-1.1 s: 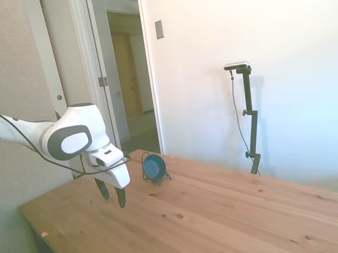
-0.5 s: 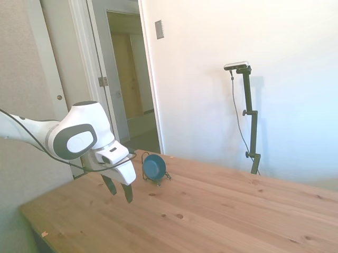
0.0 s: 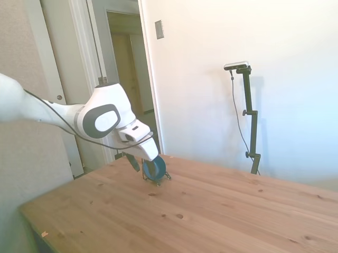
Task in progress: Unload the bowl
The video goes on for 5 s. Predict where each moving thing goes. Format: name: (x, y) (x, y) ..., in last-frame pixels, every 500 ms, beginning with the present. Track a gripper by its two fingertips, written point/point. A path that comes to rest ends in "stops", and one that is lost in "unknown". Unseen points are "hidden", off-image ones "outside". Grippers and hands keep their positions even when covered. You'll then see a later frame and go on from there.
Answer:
blue bowl: (154, 167) (154, 167) (154, 167) (154, 167) (154, 167) (154, 167) (154, 167) (154, 167) (156, 166) (155, 164) (146, 166)
gripper: (153, 176)/(139, 170) (173, 157)/(159, 153) (172, 152)/(158, 149) (161, 154)/(147, 154) (157, 162)/(141, 164) (155, 168)/(138, 170) (154, 169)/(137, 172) (151, 169)/(139, 171) (150, 168)/(144, 169) (147, 166)/(147, 166) (137, 162)/(137, 162)

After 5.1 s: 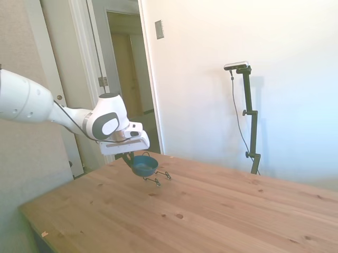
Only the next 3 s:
blue bowl: (144, 166) (139, 187) (152, 201) (155, 203) (158, 206) stops
gripper: (132, 165)/(132, 165) (125, 187)/(125, 187) (139, 199)/(139, 199) (145, 204)/(145, 204) (147, 204)/(144, 204) (151, 203)/(141, 201) (144, 195)/(130, 192)

